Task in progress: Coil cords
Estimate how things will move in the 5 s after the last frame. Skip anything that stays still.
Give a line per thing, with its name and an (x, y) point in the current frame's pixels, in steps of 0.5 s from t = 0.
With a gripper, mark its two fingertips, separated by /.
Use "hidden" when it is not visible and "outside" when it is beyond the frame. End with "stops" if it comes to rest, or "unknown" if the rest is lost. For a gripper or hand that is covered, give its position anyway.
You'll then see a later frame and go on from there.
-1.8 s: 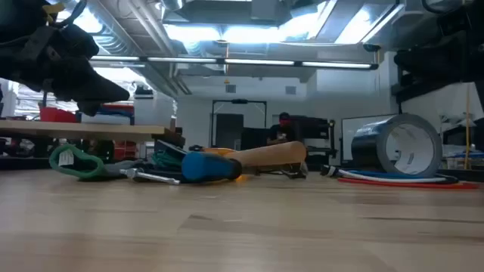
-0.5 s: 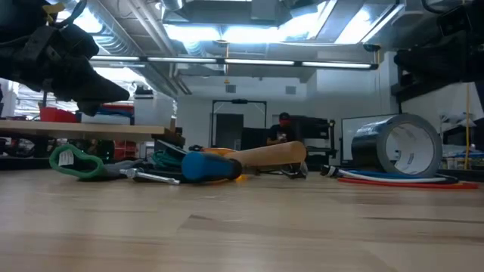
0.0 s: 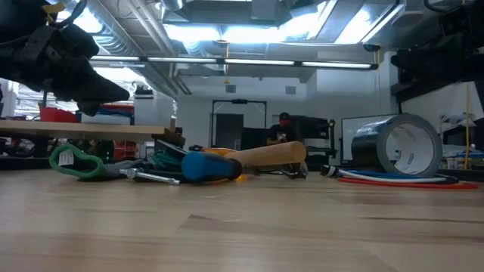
blue and black screwdriver: (212, 166) (212, 166) (212, 166) (212, 166) (212, 166) (212, 166) (212, 166) (212, 166) (212, 166) (216, 166) (244, 166)
robot's left gripper: (128, 99)/(127, 99) (128, 99)/(127, 99) (136, 66)/(136, 65) (137, 63)/(137, 62) (132, 86)/(132, 85) (131, 90)/(131, 90) stops
robot's right gripper: (398, 61)/(394, 63) (399, 60)/(394, 63) (386, 18)/(380, 26) (320, 12)/(313, 35) (242, 42)/(242, 64) (217, 100)/(221, 116) (198, 129)/(204, 142) (195, 142)/(203, 151) (190, 139)/(199, 149) (189, 153)/(198, 162) (189, 154)/(198, 164)

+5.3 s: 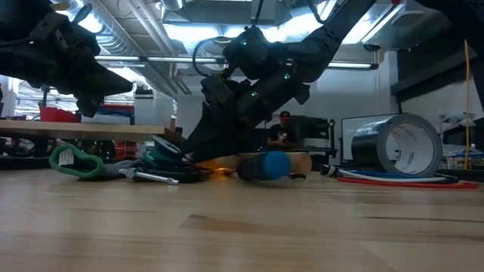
blue and black screwdriver: (260, 166) (268, 167) (268, 167) (268, 167) (268, 167) (268, 167) (269, 167) stops
orange mallet with wooden handle: (250, 162) (236, 161) (236, 162) (236, 162) (236, 162) (236, 162) (236, 162) (230, 159) (222, 146) (235, 145) (250, 156)
black spool of green cord: (163, 155) (152, 147) stops
grey work glove with green cuff: (92, 163) (72, 163) (72, 163) (72, 163) (72, 163) (72, 163) (72, 163) (68, 163) (65, 163) stops
black C-clamp with silver screw: (166, 175) (150, 175) stops
robot's right gripper: (181, 163)/(190, 172) (178, 166)/(178, 167) (181, 159)/(183, 162) (174, 136)/(180, 152) (201, 115)/(208, 123) (226, 140)/(234, 146) (226, 166)/(234, 170) (224, 170)/(229, 173) (213, 143)/(219, 146) (234, 144)/(239, 145) (257, 165)/(261, 165)

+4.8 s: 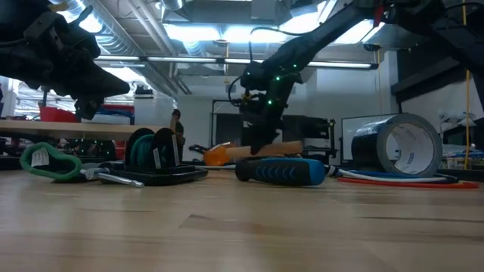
blue and black screwdriver: (271, 171) (271, 171) (271, 171) (271, 171) (271, 171) (271, 171) (265, 171) (247, 172) (253, 172) (257, 172) (245, 169)
orange mallet with wooden handle: (250, 153) (252, 161) stops
black spool of green cord: (152, 150) (152, 150) (152, 150) (152, 150) (152, 150) (152, 150) (152, 150) (152, 150) (149, 150) (143, 149) (141, 149)
grey work glove with green cuff: (64, 163) (64, 163) (64, 163) (64, 163) (64, 163) (64, 163) (64, 163) (63, 163) (59, 163) (52, 163) (49, 162)
black C-clamp with silver screw: (146, 176) (146, 176) (146, 176) (146, 176) (146, 176) (146, 176) (146, 176) (145, 176) (141, 175) (135, 175) (133, 175)
robot's right gripper: (252, 154)/(256, 154) (257, 171)/(261, 171) (248, 170)/(259, 170) (246, 151)/(258, 154) (238, 119)/(249, 127) (237, 130)/(246, 134) (240, 158)/(255, 165) (226, 162)/(245, 171) (218, 186)/(240, 193) (231, 189)/(237, 190) (225, 180)/(231, 181)

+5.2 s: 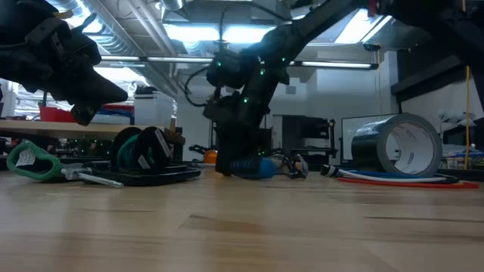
blue and black screwdriver: (238, 167) (238, 166) (237, 166) (235, 166) (234, 166) (228, 166) (222, 167) (217, 167) stops
black spool of green cord: (141, 149) (141, 149) (141, 149) (141, 149) (141, 149) (141, 149) (141, 149) (144, 149) (153, 150) stops
robot's left gripper: (126, 100)/(125, 100) (126, 101)/(125, 100) (126, 101)/(125, 100) (126, 100)/(125, 100) (121, 100)/(121, 99) (105, 114)/(105, 112) (109, 104)/(109, 91) (125, 131)/(130, 111) (126, 118)/(131, 99) (136, 103)/(141, 83) (140, 101)/(147, 84)
robot's right gripper: (222, 174)/(229, 176) (221, 172)/(229, 173) (214, 170)/(232, 174) (216, 162)/(232, 166) (205, 133)/(219, 143) (201, 132)/(212, 142) (217, 137)/(225, 147) (234, 138)/(236, 149) (251, 142)/(249, 151) (277, 137)/(267, 150) (292, 134)/(278, 149)

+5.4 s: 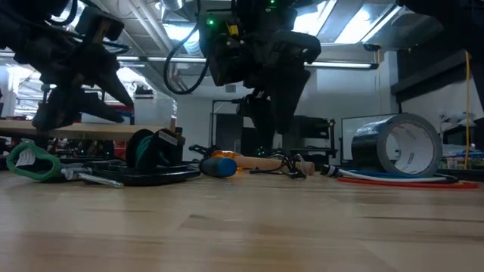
black spool of green cord: (153, 150) (150, 150) (150, 150) (154, 150) (158, 143) (161, 128) (157, 101) (140, 57) (123, 13) (121, 24) (119, 35)
grey work glove with green cuff: (49, 162) (49, 162) (49, 162) (49, 162) (52, 163) (60, 163) (65, 163) stops
black C-clamp with silver screw: (133, 175) (133, 175) (133, 175) (134, 175) (137, 175) (144, 174) (148, 174) stops
robot's left gripper: (123, 121)/(131, 108) (129, 137)/(138, 124) (122, 165)/(131, 154) (122, 165)/(128, 158) (141, 158)/(147, 152) (149, 151)/(150, 150) (127, 113)/(127, 113) (123, 40)/(123, 40) (121, 49)/(121, 49) (129, 69)/(129, 69) (120, 76)/(120, 76)
robot's right gripper: (281, 135)/(267, 149) (234, 131)/(227, 144) (227, 129)/(221, 143) (227, 130)/(221, 143) (227, 130)/(221, 143) (223, 131)/(217, 142) (196, 96)/(190, 120) (187, 10)/(167, 49) (150, 26)/(142, 61) (167, 2)/(151, 44) (167, 37)/(158, 74)

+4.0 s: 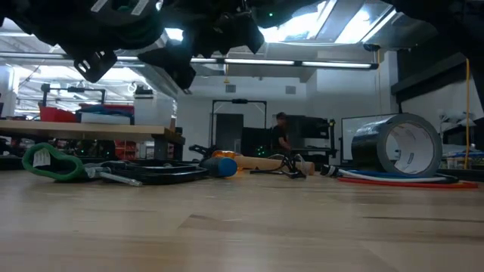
black spool of green cord: (123, 13) (121, 24) (119, 35) (117, 46) (103, 57) (103, 59) (107, 45) (111, 39) (114, 39) (115, 34) (116, 30)
robot's left gripper: (121, 49)/(121, 49) (129, 69)/(129, 69) (120, 76)/(120, 76) (108, 71)/(108, 71) (89, 83)/(89, 83) (93, 83)/(93, 83) (104, 66)/(104, 66) (106, 67)/(106, 67) (106, 67)/(106, 67) (108, 62)/(108, 62) (112, 55)/(112, 55)
robot's right gripper: (150, 26)/(142, 61) (167, 2)/(151, 44) (167, 37)/(158, 74) (148, 54)/(146, 81) (152, 69)/(153, 92) (165, 69)/(163, 95) (151, 41)/(145, 71) (153, 40)/(146, 72) (156, 32)/(148, 66) (143, 37)/(139, 68) (139, 34)/(135, 65)

